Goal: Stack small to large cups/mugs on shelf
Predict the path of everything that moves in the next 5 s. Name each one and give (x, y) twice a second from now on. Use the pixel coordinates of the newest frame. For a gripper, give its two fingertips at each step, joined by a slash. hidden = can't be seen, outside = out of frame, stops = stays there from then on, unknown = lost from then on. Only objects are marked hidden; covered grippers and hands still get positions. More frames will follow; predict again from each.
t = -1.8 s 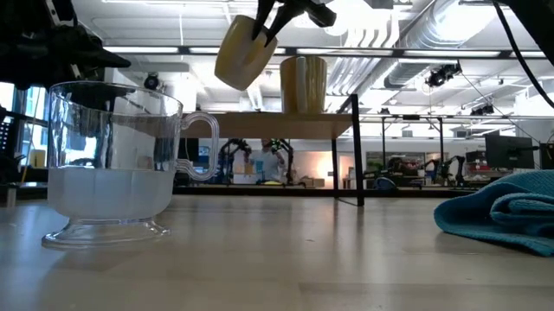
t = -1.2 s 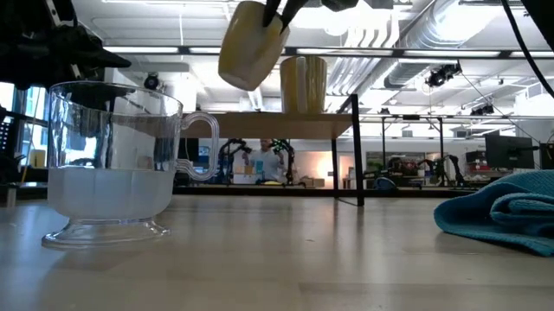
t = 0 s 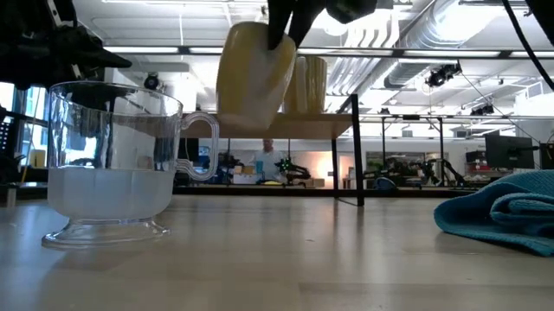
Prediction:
yellow and white rounded mug: (255, 75) (253, 105) (235, 131) (224, 136) (227, 148) (237, 157) (255, 159) (261, 161) (255, 161) (251, 161) (246, 161)
left gripper: (126, 66)/(131, 63) (127, 66)/(131, 63) (118, 64)/(123, 58) (115, 64)/(120, 57) (115, 64)/(120, 57) (118, 72)/(121, 59) (127, 96)/(122, 70) stops
right gripper: (271, 49)/(292, 51) (267, 78)/(289, 77) (245, 102)/(266, 106) (229, 106)/(249, 112) (230, 118)/(251, 124) (239, 129)/(261, 134) (257, 138)/(278, 140) (262, 140)/(283, 142) (253, 139)/(273, 143) (248, 139)/(267, 143) (242, 139)/(262, 143)

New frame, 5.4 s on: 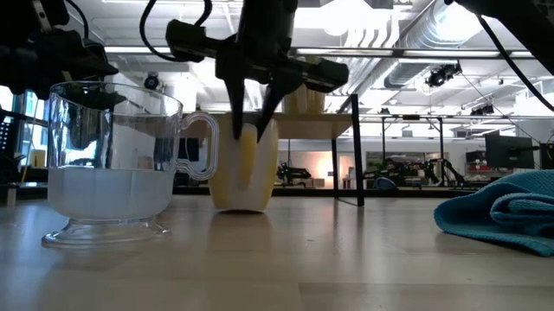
yellow and white rounded mug: (243, 162) (241, 163) (239, 164) (235, 165) (231, 165) (229, 165) (227, 165) (224, 165) (220, 166) stops
left gripper: (126, 98)/(119, 72) (126, 98)/(119, 72) (126, 98)/(119, 72) (126, 98)/(119, 72) (126, 98)/(119, 72) (126, 98)/(119, 72) (126, 98)/(119, 72) (126, 98)/(119, 72) (120, 95)/(113, 70) (107, 99)/(102, 74) (106, 97)/(95, 62)
right gripper: (237, 139)/(257, 143) (230, 137)/(255, 142) (223, 135)/(252, 142) (212, 130)/(241, 139) (190, 121)/(221, 129) (171, 114)/(203, 122) (171, 116)/(203, 123) (179, 120)/(211, 126) (162, 111)/(193, 119) (103, 58)/(128, 83) outside

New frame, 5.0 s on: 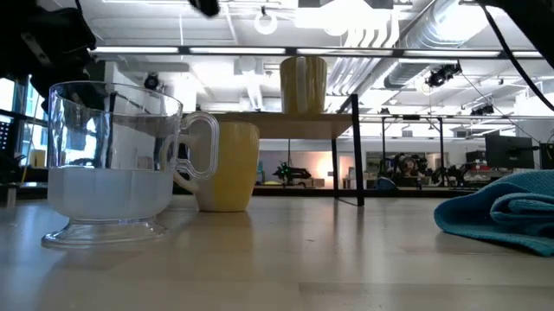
yellow and white rounded mug: (217, 166) (217, 166) (217, 166) (217, 166) (217, 166) (217, 166) (219, 164) (227, 147) (232, 94) (234, 63) (239, 61)
left gripper: (106, 97)/(95, 62) (119, 92)/(138, 77) (135, 105)/(156, 91) (147, 117)/(169, 103) (151, 123)/(171, 111) (170, 144)/(186, 136) (184, 150)/(194, 144) (198, 137)/(205, 131) (206, 83)/(215, 78) (212, 51)/(222, 48) (220, 48)/(232, 45)

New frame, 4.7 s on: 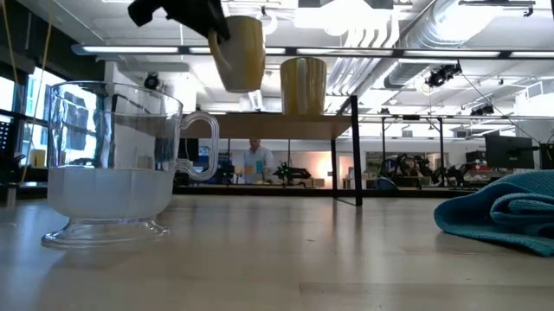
yellow and white rounded mug: (238, 54) (239, 67) (241, 75) (238, 78) (235, 81) (237, 87) (239, 88) stops
left gripper: (218, 41)/(229, 38) (222, 52)/(234, 50) (224, 60)/(238, 60) (221, 63)/(236, 65) (220, 65)/(234, 68) (222, 73)/(237, 76) (223, 75)/(238, 79) (223, 75)/(238, 79) (225, 77)/(239, 81) (226, 80)/(243, 81) (228, 81)/(247, 80)

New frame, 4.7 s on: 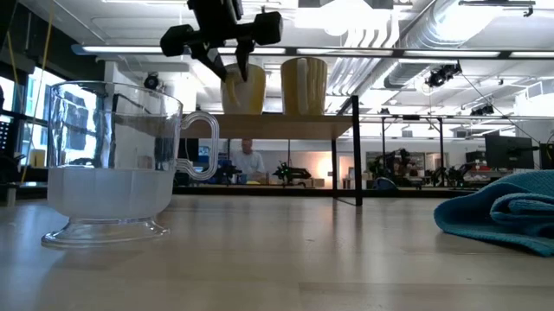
left gripper: (226, 81)/(245, 81) (229, 80)/(248, 78) (227, 78)/(247, 76) (220, 67)/(240, 63) (215, 53)/(236, 46) outside outside outside outside outside outside
right gripper: outside outside outside outside outside outside outside (314, 7)/(322, 12) (278, 23)/(281, 41) (242, 40)/(241, 69) (237, 71)/(236, 99)

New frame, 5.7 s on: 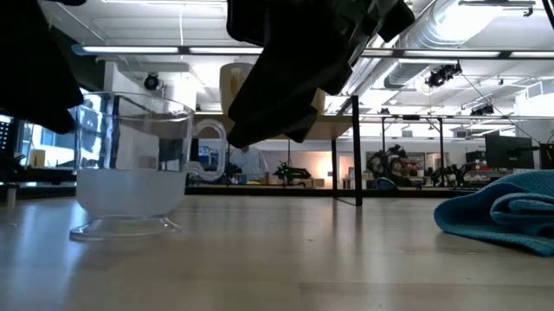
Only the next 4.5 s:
clear footed cup with cloudy liquid: (138, 164) (146, 165) (154, 165) (172, 166) (195, 168) (219, 170) (215, 170) (203, 171) stops
left gripper: (73, 130)/(82, 101) (80, 135)/(91, 109) (86, 140)/(100, 117) (101, 147)/(116, 127) (120, 156)/(137, 138) (138, 164)/(158, 149) (157, 141)/(178, 114) (168, 131)/(190, 102) (186, 129)/(210, 99) (196, 150)/(225, 123)
right gripper: (230, 115)/(230, 142) (228, 120)/(233, 142) (227, 126)/(236, 142) (230, 130)/(240, 143) (238, 134)/(245, 144) (245, 138)/(249, 144) (244, 132)/(244, 149) (219, 111)/(221, 132) (245, 138)/(246, 149) (250, 154)/(253, 163)

